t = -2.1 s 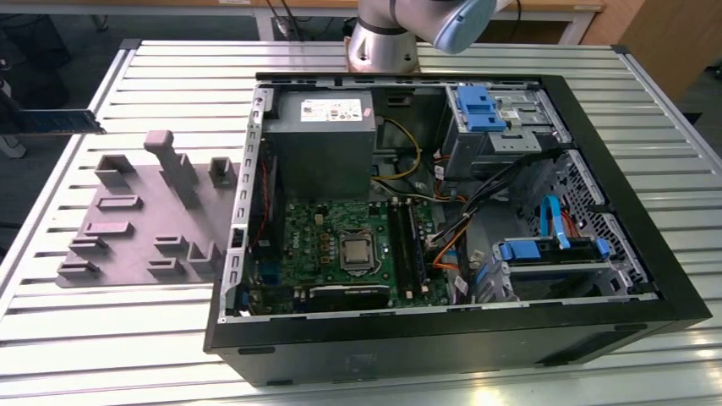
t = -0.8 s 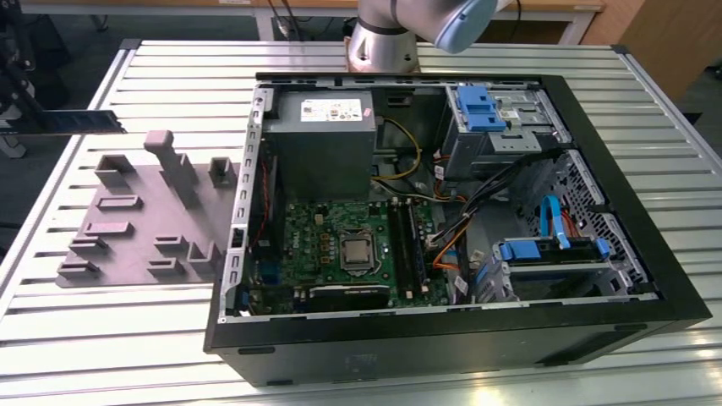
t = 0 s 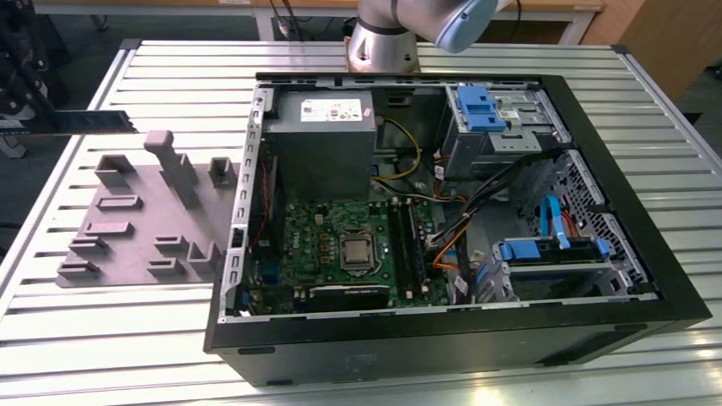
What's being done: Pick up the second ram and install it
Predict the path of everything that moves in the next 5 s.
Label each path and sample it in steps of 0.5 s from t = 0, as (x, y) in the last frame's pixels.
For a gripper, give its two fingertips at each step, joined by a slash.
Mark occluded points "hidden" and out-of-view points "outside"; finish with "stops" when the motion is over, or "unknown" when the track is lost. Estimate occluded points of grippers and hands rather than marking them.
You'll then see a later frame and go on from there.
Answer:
blue RAM stick: (53, 122) (61, 122) (70, 122) (78, 122) (84, 122) (90, 122) (95, 122) (103, 122) (114, 122) (131, 122) (147, 121)
gripper: (48, 129)/(46, 132) (57, 129)/(55, 132) (65, 129)/(63, 132) (73, 129)/(71, 132) (80, 129)/(78, 132) (86, 129)/(84, 132) (90, 129)/(89, 132) (96, 129)/(94, 132) (108, 128)/(107, 132) (125, 128)/(124, 131) (141, 128)/(140, 131)

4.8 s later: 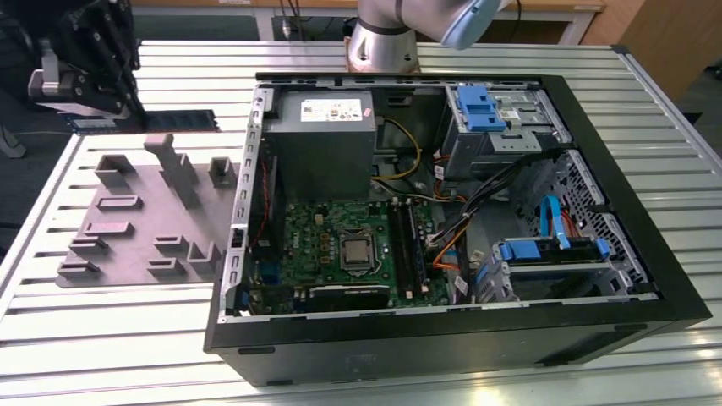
blue RAM stick: (141, 122) (156, 121) (168, 121) (179, 121) (188, 121) (197, 121) (206, 121) (215, 121) (227, 121) (239, 121) (252, 120)
gripper: (135, 128)/(134, 131) (148, 128)/(147, 131) (161, 128)/(160, 131) (172, 128)/(171, 131) (182, 128)/(181, 131) (191, 127)/(190, 131) (199, 127)/(198, 130) (208, 127)/(207, 130) (219, 127)/(218, 130) (230, 127)/(230, 130) (243, 127)/(242, 130)

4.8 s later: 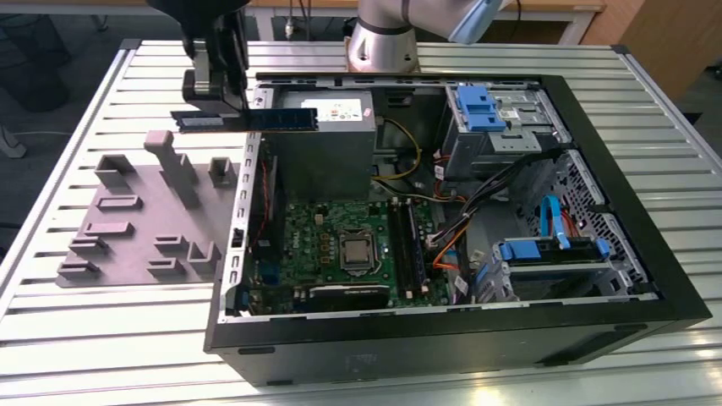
blue RAM stick: (247, 121) (259, 120) (271, 120) (282, 120) (293, 120) (303, 120) (311, 120) (319, 120) (327, 120) (335, 119) (346, 119)
gripper: (238, 127)/(237, 130) (250, 127)/(250, 130) (262, 126)/(262, 129) (274, 126)/(273, 129) (284, 126)/(284, 129) (294, 126)/(293, 129) (302, 126)/(302, 129) (310, 126)/(310, 129) (317, 126)/(317, 129) (323, 126)/(323, 129) (329, 125)/(329, 128)

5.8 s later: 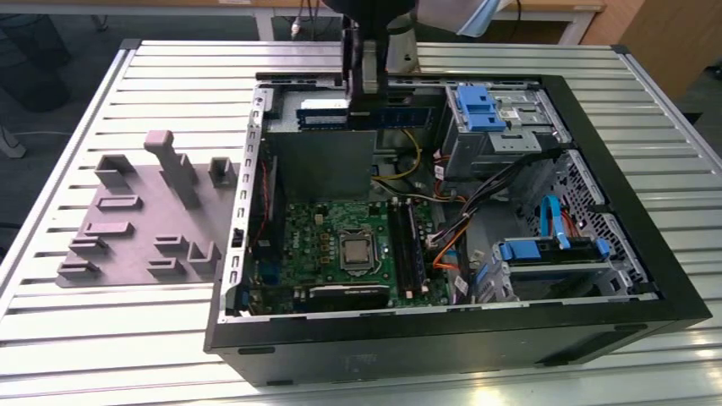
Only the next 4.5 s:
blue RAM stick: (364, 118) (387, 118) (401, 118) (410, 118) (410, 119) (410, 119) (410, 119) (410, 121) stops
gripper: (353, 125)/(354, 128) (375, 125)/(376, 128) (396, 124)/(396, 127) (398, 124)/(399, 127) stops

